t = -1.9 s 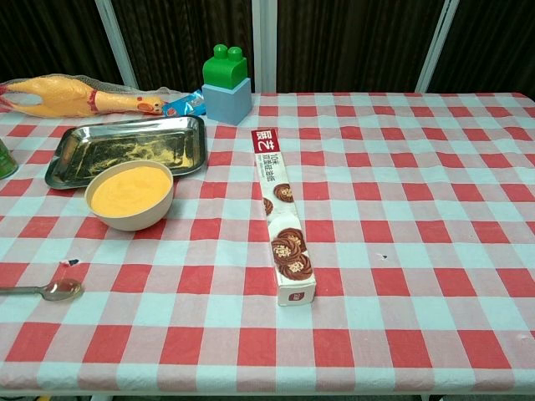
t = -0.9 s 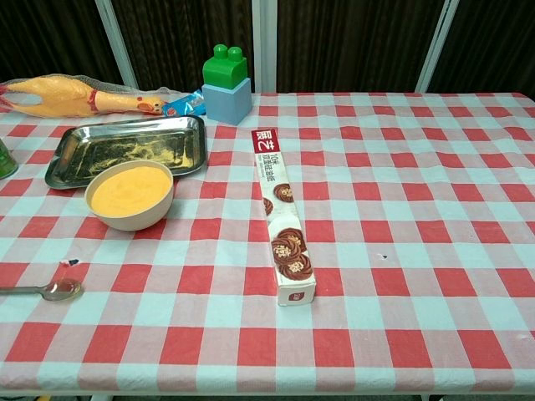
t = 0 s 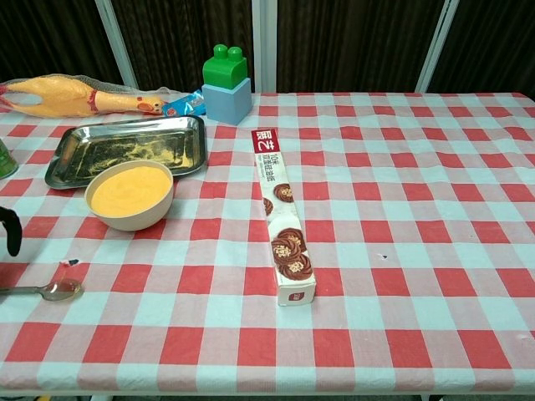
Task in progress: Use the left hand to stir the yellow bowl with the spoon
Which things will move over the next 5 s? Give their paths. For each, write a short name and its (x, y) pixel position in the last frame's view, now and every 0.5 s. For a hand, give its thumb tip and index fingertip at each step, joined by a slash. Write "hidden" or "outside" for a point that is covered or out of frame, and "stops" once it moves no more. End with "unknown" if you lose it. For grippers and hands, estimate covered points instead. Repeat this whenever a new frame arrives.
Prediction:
metal spoon: (38, 290) (38, 290) (38, 290) (30, 268) (72, 199) (97, 177) (100, 184) stops
left robot hand: (0, 280)/(12, 252) (6, 296)/(2, 268) (7, 298)/(0, 276) (2, 271)/(0, 254) (47, 199)/(28, 188) (75, 175)/(48, 166) (80, 180)/(53, 169) (83, 181)/(56, 169) (85, 186)/(59, 174) (80, 182)/(53, 169) (79, 185)/(54, 172)

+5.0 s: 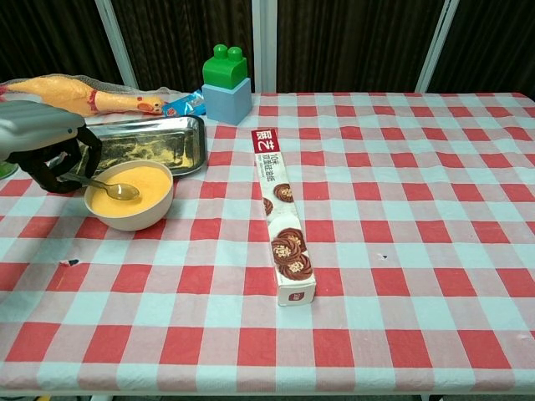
metal spoon: (101, 185) (99, 178) (97, 167) (107, 153) (113, 164) (116, 172) (103, 158) (107, 165) (115, 173) (100, 158) (96, 156)
left robot hand: (79, 185)/(54, 172) (77, 176)/(52, 164) (75, 161)/(52, 148) (81, 144)/(73, 129) (89, 158)/(88, 143) (98, 168)/(85, 154) (81, 151)/(52, 140) (86, 156)/(74, 144) (95, 166)/(68, 156) (77, 153)/(44, 144) (75, 142)/(61, 128)

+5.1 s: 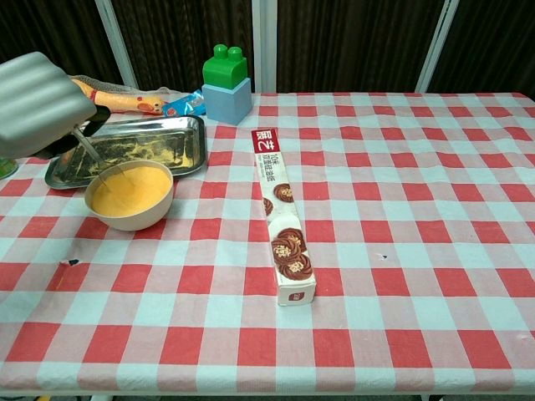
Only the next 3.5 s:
metal spoon: (96, 156) (100, 158) (102, 157) (97, 146) (89, 152) (87, 152) (92, 126) (96, 117)
left robot hand: (75, 140)/(67, 125) (77, 149)/(77, 132) (78, 150)/(80, 132) (73, 141)/(74, 122) (68, 145)/(68, 127) (66, 143)/(66, 126) (69, 116)/(57, 101) (79, 112)/(59, 99)

